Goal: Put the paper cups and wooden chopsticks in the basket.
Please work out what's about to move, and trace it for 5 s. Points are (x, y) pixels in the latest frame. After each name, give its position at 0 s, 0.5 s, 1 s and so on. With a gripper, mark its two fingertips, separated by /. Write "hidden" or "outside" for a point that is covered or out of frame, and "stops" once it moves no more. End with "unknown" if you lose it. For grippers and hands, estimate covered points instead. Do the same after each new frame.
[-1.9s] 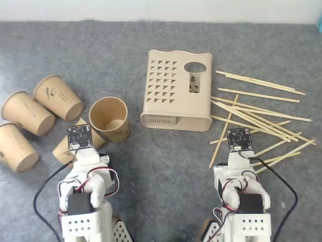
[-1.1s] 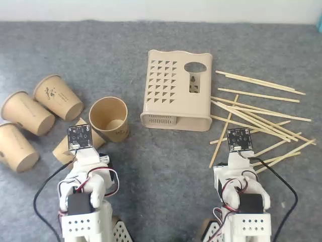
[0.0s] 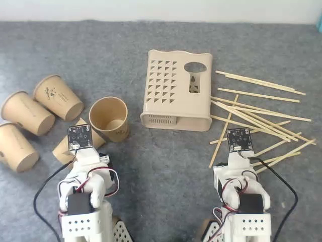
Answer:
left gripper: (99, 159)/(104, 158) (96, 152)/(101, 151) (86, 132)/(100, 130) (80, 105)/(95, 104) (127, 70)/(142, 71) (144, 56)/(160, 56) (150, 53)/(166, 50) (148, 57)/(163, 55) (148, 61)/(162, 65) (149, 62)/(165, 66) (155, 63)/(172, 66)
right gripper: (224, 164)/(229, 164) (231, 163)/(236, 164) (241, 163)/(246, 164) stops

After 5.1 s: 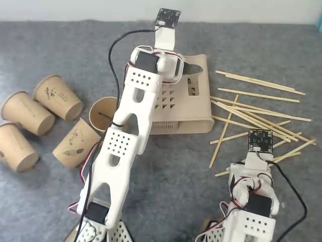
beige plastic basket: (177, 95) (177, 95) (175, 95) (175, 95) (175, 95) (177, 90) (177, 88) (176, 89) (177, 86) (177, 83) (178, 79)
wooden chopstick: (250, 127) (250, 127) (250, 127) (250, 127) (250, 127) (248, 123) (248, 121) (248, 121) (245, 122) (243, 124) (240, 125)
wooden chopstick: (269, 113) (269, 113) (269, 113) (269, 113) (269, 113) (269, 113) (269, 113) (269, 113) (271, 116) (274, 120) (277, 124)
wooden chopstick: (250, 107) (250, 107) (250, 107) (250, 107) (250, 107) (252, 107) (252, 107) (252, 107) (255, 104) (258, 101) (262, 97)
left gripper: (156, 63)/(174, 66) (161, 63)/(178, 69) (165, 59)/(181, 70) (171, 54)/(183, 70) (175, 55)/(184, 71) (177, 51)/(185, 66) (173, 50)/(183, 65) (170, 50)/(182, 65) (167, 48)/(180, 62) (164, 46)/(177, 58) (160, 43)/(174, 54)

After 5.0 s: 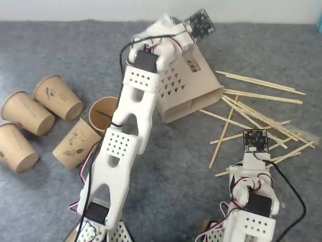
beige plastic basket: (178, 79) (179, 79) (179, 79) (180, 80) (184, 91) (192, 98) (192, 98) (192, 98) (192, 98) (193, 99) (195, 99)
wooden chopstick: (240, 125) (239, 127) (238, 128) (237, 130) (243, 133) (253, 139) stops
wooden chopstick: (277, 124) (273, 131) (269, 137) (265, 144) (267, 144) (273, 142) stops
wooden chopstick: (254, 123) (254, 123) (254, 123) (254, 124) (258, 123) (262, 122) stops
left gripper: (160, 43)/(174, 54) (149, 49)/(163, 57) (139, 55)/(152, 60) (128, 62)/(141, 63) (128, 70)/(144, 72) (135, 70)/(152, 73) (131, 70)/(150, 71) (138, 70)/(159, 72) (142, 72)/(164, 74) (151, 71)/(173, 73) (157, 68)/(181, 70)

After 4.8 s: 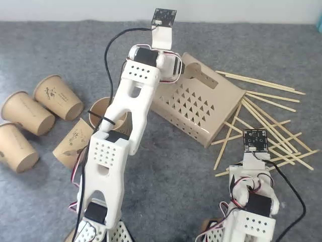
beige plastic basket: (195, 99) (195, 98) (195, 98) (191, 99) (186, 99) (165, 92) (164, 76) (154, 63) (115, 66) (113, 81) (127, 87)
wooden chopstick: (255, 141) (255, 141) (255, 141) (255, 143) (255, 145) (247, 167) (244, 176) (242, 184) stops
left gripper: (155, 69)/(178, 71) (161, 67)/(185, 70) (165, 60)/(187, 72) (161, 62)/(182, 73) (157, 63)/(176, 74) (151, 47)/(166, 60) (137, 22)/(156, 36) (109, 2)/(131, 13) (44, 7)/(64, 11) (51, 42)/(73, 48) (83, 58)/(103, 65)

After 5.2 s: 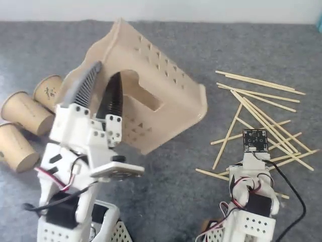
beige plastic basket: (133, 91) (147, 83) (152, 107) (155, 110) (162, 105) (169, 85) (188, 60) (176, 63) (172, 68) (168, 71) (165, 73)
left gripper: (100, 62)/(119, 71) (120, 69)/(137, 79) (142, 87)/(149, 90) (143, 99)/(150, 98) (144, 101)/(150, 97) (155, 74)/(160, 72) (184, 49)/(189, 46) (178, 46)/(182, 47) (179, 50)/(184, 49) (171, 59)/(176, 60) (164, 68)/(169, 71)

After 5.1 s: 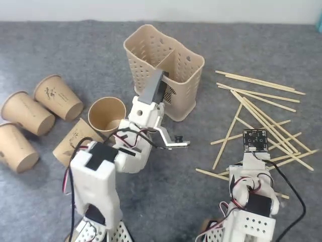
beige plastic basket: (164, 74) (160, 78) (156, 83) (156, 84) (157, 83) (158, 83) stops
left gripper: (162, 70)/(167, 73) (152, 78)/(157, 83) (142, 87)/(148, 93) (124, 91)/(135, 95) (104, 93)/(121, 94) (84, 96)/(107, 94) (66, 110)/(93, 104) (61, 131)/(80, 118) (60, 138)/(76, 124) stops
right gripper: (241, 164)/(246, 165) (241, 164)/(246, 165) (241, 164)/(246, 165) (244, 160)/(249, 160) (249, 154)/(254, 155) (253, 148)/(258, 149) (255, 126)/(260, 128) (228, 93)/(233, 95) (200, 82)/(205, 84) (195, 88)/(200, 89) (197, 94)/(202, 95)

